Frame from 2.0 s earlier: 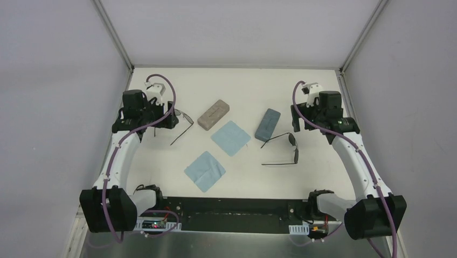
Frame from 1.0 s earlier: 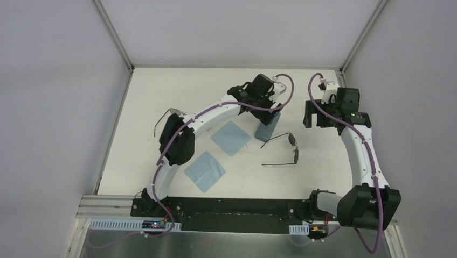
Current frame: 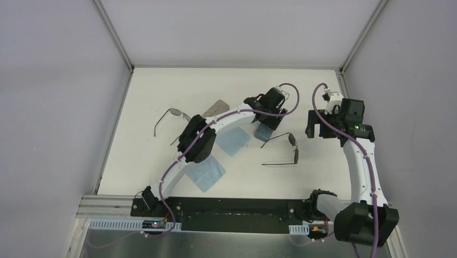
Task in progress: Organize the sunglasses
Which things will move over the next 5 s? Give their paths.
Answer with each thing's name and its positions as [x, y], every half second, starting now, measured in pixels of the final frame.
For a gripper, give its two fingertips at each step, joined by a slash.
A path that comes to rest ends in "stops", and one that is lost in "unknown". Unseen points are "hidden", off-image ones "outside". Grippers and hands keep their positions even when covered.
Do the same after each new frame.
blue-grey glasses case with green lining: [268, 125] [268, 125] [267, 125] [263, 119] [253, 109] [248, 108] [244, 100] [242, 95] stops
robot's left gripper: [264, 121]/[275, 127] [263, 120]/[275, 128] [263, 122]/[275, 129] [262, 121]/[273, 129] [249, 97]/[257, 99] [249, 108]/[253, 106] [242, 103]/[249, 99] [240, 94]/[248, 91] stops
robot's right gripper: [306, 131]/[327, 130] [306, 132]/[326, 131] [306, 132]/[327, 131] [305, 132]/[325, 131] [284, 106]/[300, 106] [250, 96]/[263, 96] [253, 89]/[267, 91] [251, 90]/[261, 93] [252, 90]/[259, 93] [251, 92]/[258, 95] [252, 99]/[259, 103]

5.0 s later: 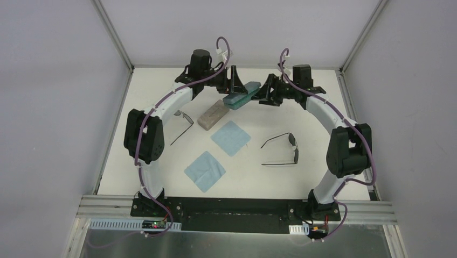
blue-grey glasses case with green lining: [242, 96] [246, 93] [246, 95] [244, 98] [242, 101] [252, 110] [255, 122] [255, 123] [253, 123] [254, 110] [258, 94]
robot's left gripper: [242, 92]/[249, 90] [249, 88]/[255, 88] [244, 89]/[250, 88] [241, 100]/[246, 100] [240, 96]/[248, 100] [252, 115]/[260, 123] [252, 117]/[260, 125] [251, 117]/[261, 125] [248, 119]/[258, 128] [251, 119]/[260, 126] [255, 91]/[262, 93]
robot's right gripper: [252, 98]/[259, 102] [260, 106]/[269, 111] [256, 103]/[265, 104] [250, 93]/[257, 98] [278, 82]/[287, 90] [302, 97]/[313, 107] [302, 103]/[314, 113] [302, 103]/[314, 114] [302, 103]/[314, 113] [302, 106]/[313, 114] [274, 99]/[285, 101]

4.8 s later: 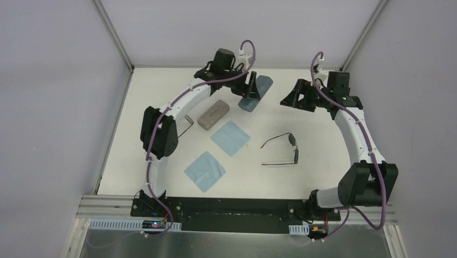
blue-grey glasses case with green lining: [256, 93] [262, 96] [263, 98] [263, 98] [265, 97] [266, 96] [265, 96] [265, 97] [263, 98] [264, 99] [266, 102]
robot's left gripper: [253, 96]/[261, 98] [261, 97]/[267, 98] [261, 98]/[266, 99] [262, 99]/[267, 100] [263, 97]/[266, 97] [264, 96]/[267, 97] [263, 97]/[267, 98] [263, 98]/[266, 99] [263, 99]/[266, 100] [261, 97]/[265, 98] [265, 98]/[268, 99]
robot's right gripper: [281, 103]/[292, 106] [268, 94]/[276, 97] [270, 93]/[276, 97] [269, 97]/[276, 100] [279, 104]/[287, 109] [273, 104]/[279, 107] [268, 99]/[273, 101] [275, 96]/[279, 101] [268, 97]/[273, 102] [272, 102]/[278, 108] [277, 107]/[285, 113]

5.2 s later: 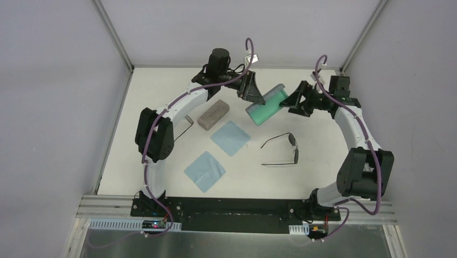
blue-grey glasses case with green lining: [267, 105] [254, 112] [252, 119] [251, 120] [252, 119] [254, 120] [260, 117] stops
robot's left gripper: [263, 99]/[266, 100] [250, 107]/[253, 105] [249, 116]/[250, 112] [250, 114]/[250, 110] [249, 115]/[249, 111] [248, 112]/[248, 106] [212, 95]/[220, 90] [186, 92]/[196, 89] [180, 96]/[190, 93] [179, 99]/[190, 96] [203, 114]/[210, 119]
robot's right gripper: [280, 104]/[288, 110] [266, 127]/[269, 117] [261, 134]/[258, 123] [261, 136]/[258, 129] [258, 134]/[258, 133] [258, 132]/[258, 132] [265, 129]/[265, 129] [265, 127]/[265, 127] [264, 129]/[264, 128] [264, 128]/[263, 122] [265, 120]/[267, 115]

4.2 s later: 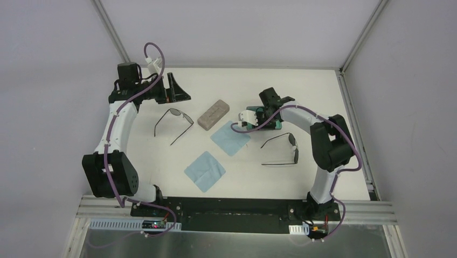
light blue cleaning cloth: [231, 138] [231, 138] [231, 138] [231, 138] [231, 138] [231, 138] [231, 139] [232, 140] [236, 144] [245, 155] [246, 156]
robot's left gripper: [180, 98]/[190, 95] [184, 102]/[195, 101] [216, 125]/[221, 129] [241, 137]/[244, 140] [248, 133]/[252, 137] [250, 134]/[253, 137] [249, 134]/[252, 137] [253, 139]/[253, 139] [254, 151]/[254, 151] [261, 170]/[261, 170] [257, 160]/[260, 166]
robot's right gripper: [264, 129]/[263, 126] [261, 121]/[261, 115] [275, 115]/[279, 110] [293, 100]/[298, 97] [297, 101]/[302, 98] [298, 101]/[303, 99] [298, 103]/[302, 101] [298, 104]/[303, 102] [298, 104]/[303, 102] [297, 106]/[301, 104] [295, 108]/[300, 106]

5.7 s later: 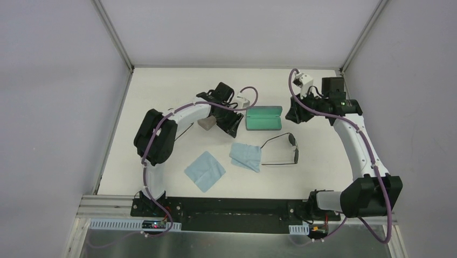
robot's left gripper: [232, 134]/[236, 137] [235, 142]/[239, 145] [236, 142]/[236, 142] [232, 142]/[232, 142] [229, 137]/[229, 137] [220, 133]/[223, 134] [220, 141]/[224, 142] [223, 138]/[225, 138] [225, 138]/[228, 138] [229, 139]/[229, 139] [231, 132]/[231, 132]
robot's right gripper: [286, 117]/[291, 114] [287, 120]/[292, 116] [287, 121]/[292, 117] [278, 124]/[283, 120] [261, 133]/[265, 130] [253, 139]/[257, 137] [251, 143]/[255, 141] [249, 141]/[252, 140] [251, 140]/[252, 140] [252, 139]/[252, 139] [252, 133]/[252, 133]

